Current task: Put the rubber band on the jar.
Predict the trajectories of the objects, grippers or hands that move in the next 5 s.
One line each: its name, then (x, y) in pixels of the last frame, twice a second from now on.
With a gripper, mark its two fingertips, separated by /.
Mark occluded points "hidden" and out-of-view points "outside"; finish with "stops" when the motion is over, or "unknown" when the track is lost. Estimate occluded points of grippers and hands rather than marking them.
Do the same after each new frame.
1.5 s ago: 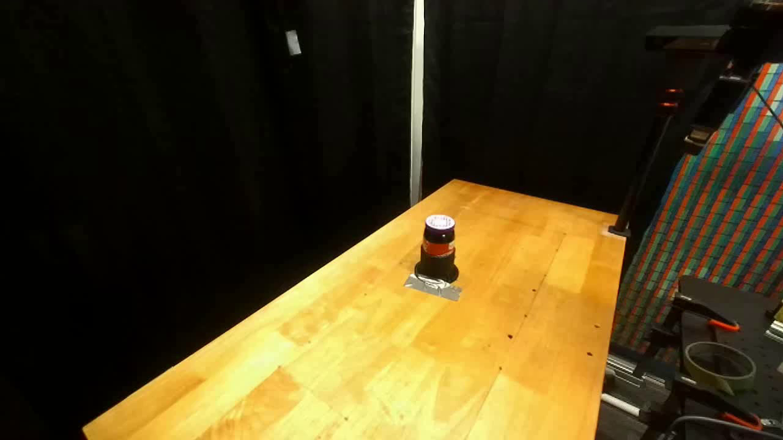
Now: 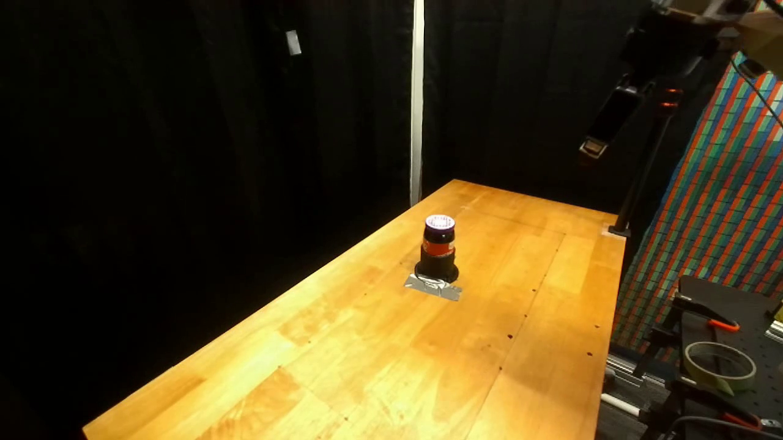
thin rubber band: (592, 149) (512, 170) (442, 190) (435, 203) (431, 218) (439, 226) (435, 225) (434, 226) (439, 228) (448, 234) (450, 237)
gripper: (600, 133)/(582, 159) (502, 156)/(479, 178) (454, 182)/(430, 200) (439, 198)/(413, 213) (445, 213)/(419, 228) (453, 222)/(427, 238) (450, 221)/(423, 235) (449, 222)/(421, 235) (451, 222)/(422, 236) (470, 233)/(443, 248) (471, 236)/(449, 248)

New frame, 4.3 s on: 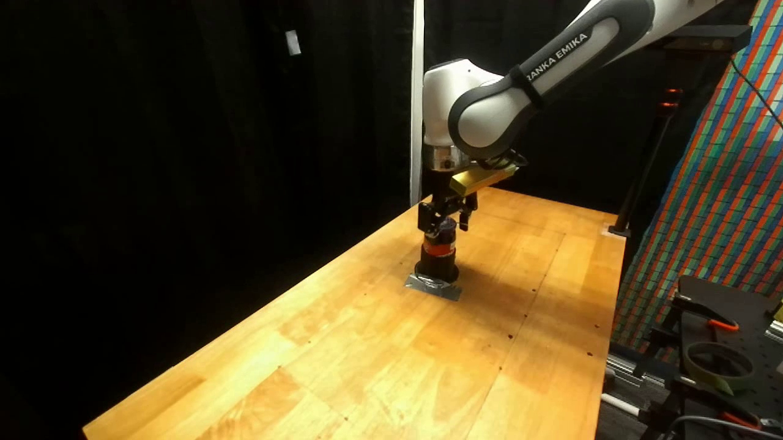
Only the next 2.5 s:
gripper: (462, 229)/(435, 244) (474, 235)/(449, 249) (467, 240)/(456, 247) (464, 240)/(464, 240) (462, 228)/(461, 229) (460, 217)/(458, 217)

